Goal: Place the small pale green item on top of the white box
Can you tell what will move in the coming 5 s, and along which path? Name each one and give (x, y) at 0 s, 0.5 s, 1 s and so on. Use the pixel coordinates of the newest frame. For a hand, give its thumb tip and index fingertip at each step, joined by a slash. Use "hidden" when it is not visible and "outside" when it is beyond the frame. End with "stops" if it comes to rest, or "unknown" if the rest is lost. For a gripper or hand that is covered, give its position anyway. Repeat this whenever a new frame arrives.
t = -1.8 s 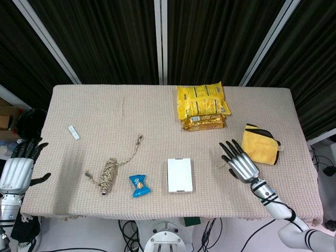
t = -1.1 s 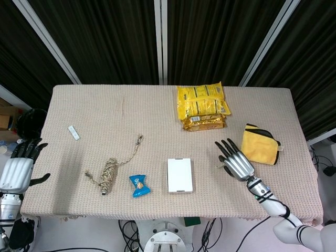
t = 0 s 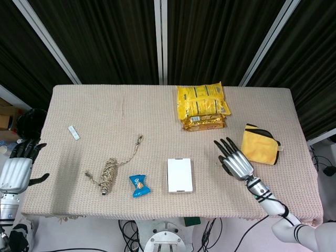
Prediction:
pale green paper strip: (222, 164) (212, 164) (197, 166) (184, 168) (183, 170) (184, 172) stops
right robot hand: (223, 163)/(220, 159) (212, 164)/(209, 161) (197, 166)/(194, 162) (185, 167)/(181, 164) (183, 169)/(179, 165) (185, 171)/(180, 167) (188, 176)/(183, 172) (191, 177)/(184, 173) (188, 177)/(182, 174) (185, 178)/(179, 175) (183, 179)/(177, 177)

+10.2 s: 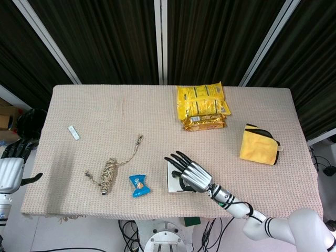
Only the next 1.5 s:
right robot hand: (181, 177)/(174, 175) (186, 177)/(179, 175) (188, 177)/(180, 174) (207, 169)/(204, 152)

